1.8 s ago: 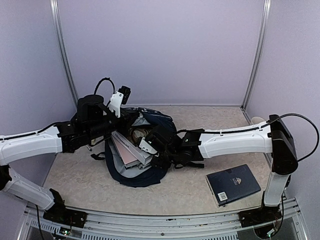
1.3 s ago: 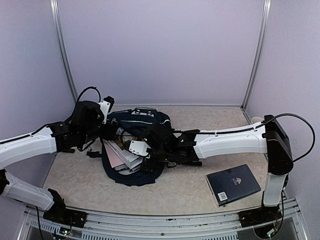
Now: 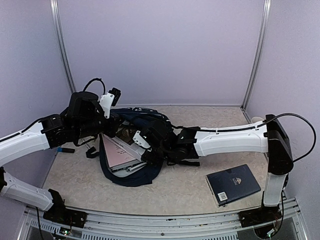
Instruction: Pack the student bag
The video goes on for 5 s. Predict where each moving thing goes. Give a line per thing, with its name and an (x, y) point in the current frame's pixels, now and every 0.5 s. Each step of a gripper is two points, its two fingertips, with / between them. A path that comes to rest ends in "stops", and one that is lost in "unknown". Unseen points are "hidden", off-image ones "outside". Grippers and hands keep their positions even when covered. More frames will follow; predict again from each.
navy backpack: (134, 145) (134, 145) (134, 145) (134, 145) (134, 145) (135, 142) (142, 143) (152, 145) stops
white Afternoon Tea book: (129, 140) (127, 140) (127, 141) (127, 142) (127, 142) (130, 139) (139, 142) (151, 147) (151, 146) (151, 140) (151, 139)
pink book: (122, 149) (121, 150) (121, 150) (122, 150) (122, 150) (124, 154) (134, 156) (147, 155) stops
gray illustrated magazine: (133, 154) (133, 154) (133, 154) (133, 154) (134, 154) (137, 155) (146, 154) (158, 153) (157, 153) stops
robot's left gripper: (123, 119)/(124, 120) (119, 121)/(120, 121) (118, 123)/(119, 123) (118, 123)/(118, 124) (117, 123)/(117, 123) (112, 111)/(112, 111) (122, 110)/(123, 111) (136, 122)/(136, 122) (135, 121)/(135, 122) (133, 118)/(134, 119) (133, 115)/(133, 115)
robot's right gripper: (146, 155)/(156, 137) (132, 158)/(142, 138) (140, 154)/(150, 132) (166, 146)/(178, 144) (162, 144)/(171, 145) (165, 142)/(165, 142) (182, 127)/(182, 127) (190, 122)/(197, 122) (140, 152)/(143, 138) (133, 149)/(136, 136) (131, 141)/(137, 130)

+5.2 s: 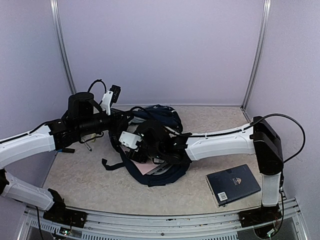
navy book with gold emblem: (233, 185) (233, 185) (233, 185) (233, 185) (233, 185) (226, 183) (219, 182) (213, 180) (212, 179) (211, 179) (213, 170)
robot's left gripper: (132, 116)/(132, 116) (132, 117)/(133, 117) (139, 121)/(139, 122) (139, 121)/(140, 122) (134, 124)/(145, 133) (198, 166)/(204, 183) (205, 202)/(211, 214) (193, 186)/(202, 196) (196, 172)/(206, 177) (196, 177)/(206, 180) (196, 178)/(204, 180)
robot's right gripper: (126, 152)/(132, 136) (156, 151)/(162, 138) (165, 159)/(169, 155) (158, 149)/(163, 144) (203, 152)/(219, 150) (233, 156)/(250, 162) (226, 157)/(238, 164) (207, 146)/(223, 149) (222, 165)/(240, 169) (215, 168)/(229, 175) (214, 148)/(223, 155)

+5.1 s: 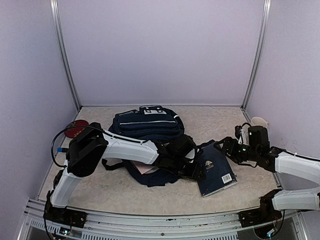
navy book with gold emblem: (214, 169) (214, 166) (214, 155) (215, 144) (215, 133) (209, 134) (208, 144) (196, 157) (171, 166) (159, 155) (154, 154)
robot's left gripper: (196, 179)/(205, 180) (200, 182)/(209, 183) (200, 181)/(208, 183) (200, 180)/(209, 182) (207, 155)/(213, 167) (153, 135)/(165, 149) (137, 128)/(151, 144) (137, 123)/(138, 124) (141, 118)/(142, 119) (144, 123)/(145, 124) (143, 123)/(144, 124)
robot's right gripper: (213, 145)/(222, 153) (207, 139)/(215, 145) (207, 160)/(216, 163) (220, 170)/(222, 171) (222, 140)/(225, 140) (214, 137)/(216, 137) (215, 146)/(217, 146) (205, 163)/(206, 163) (173, 167)/(175, 168) (165, 149)/(166, 151) (158, 148)/(159, 151)

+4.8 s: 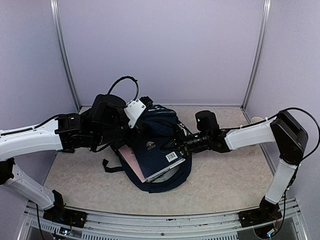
navy backpack: (153, 148) (152, 147) (150, 146) (150, 147) (150, 147) (150, 147) (149, 147) (148, 147) (147, 147) (146, 147) (145, 146)
pink book: (145, 160) (143, 159) (142, 158) (142, 158) (142, 158) (142, 158) (141, 157) (140, 156) stops
gray illustrated magazine: (157, 158) (156, 156) (155, 154) (155, 154) (153, 152) (152, 151) (151, 152) (150, 152) stops
navy book with gold emblem: (154, 153) (154, 157) (154, 160) (154, 160) (149, 160) (148, 163) (148, 160) (149, 157) (149, 155) (149, 158) (149, 160)
robot's left gripper: (144, 124)/(145, 125) (142, 123)/(143, 124) (144, 125)/(145, 126) (145, 127)/(146, 128) (145, 127)/(146, 127) (142, 124)/(144, 124) (139, 120)/(140, 121) (143, 125)/(144, 126) (146, 128)/(150, 132) (140, 116)/(154, 129) (134, 146)/(142, 155)
robot's right gripper: (161, 149)/(162, 151) (154, 141)/(161, 147) (163, 133)/(179, 136) (174, 162)/(184, 164) (164, 162)/(168, 165) (166, 165)/(167, 166) (164, 158)/(164, 159) (166, 153)/(167, 154) (166, 145)/(173, 149) (177, 138)/(186, 141) (177, 148)/(186, 150)

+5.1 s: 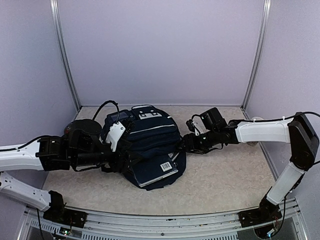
pink book: (139, 155) (140, 154) (140, 154) (140, 154) (140, 154) (143, 156) (146, 158) stops
navy book with gold emblem: (149, 160) (149, 160) (148, 161) (149, 163) (148, 161) (147, 154) (148, 146) (150, 141) (154, 140) (152, 141) (148, 143)
robot's left gripper: (132, 146)/(142, 157) (134, 143)/(147, 159) (139, 141)/(139, 142) (135, 134)/(136, 135) (132, 127)/(133, 127) (133, 123)/(134, 124) (137, 123)/(137, 123) (136, 123)/(137, 124) (144, 131)/(145, 132) (152, 152)/(152, 152) (150, 149)/(151, 150)
robot's right gripper: (177, 148)/(187, 150) (174, 170)/(181, 171) (168, 170)/(172, 172) (169, 172)/(170, 173) (175, 165)/(176, 166) (170, 154)/(170, 155) (169, 140)/(169, 141) (175, 128)/(175, 130) (178, 124)/(178, 126) (172, 140)/(173, 144) (164, 149)/(164, 150)

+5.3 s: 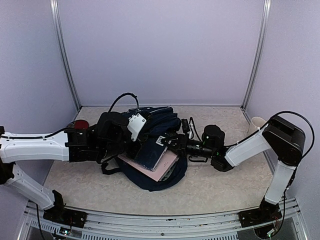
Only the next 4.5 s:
pink book: (147, 159) (149, 159) (154, 158) (158, 156) stops
gray illustrated magazine: (154, 157) (155, 157) (157, 156) (160, 153) stops
navy book with gold emblem: (146, 145) (155, 133) (161, 127) (153, 124) (144, 124) (141, 124) hidden hidden hidden hidden
robot's left gripper: (146, 137)/(147, 138) (136, 119)/(137, 120) (155, 128)/(155, 128) (158, 128)/(159, 129) (154, 121)/(155, 122) (150, 123)/(151, 123) (150, 128)/(154, 131) (138, 118)/(152, 131) (109, 125)/(124, 127) (93, 145)/(106, 138)
robot's right gripper: (162, 141)/(163, 142) (176, 121)/(177, 123) (186, 115)/(187, 118) (179, 112)/(180, 115) (164, 113)/(166, 117) (159, 115)/(170, 120) (181, 135)/(195, 137) (187, 155)/(194, 157) (190, 152)/(197, 154) (190, 165)/(197, 167)

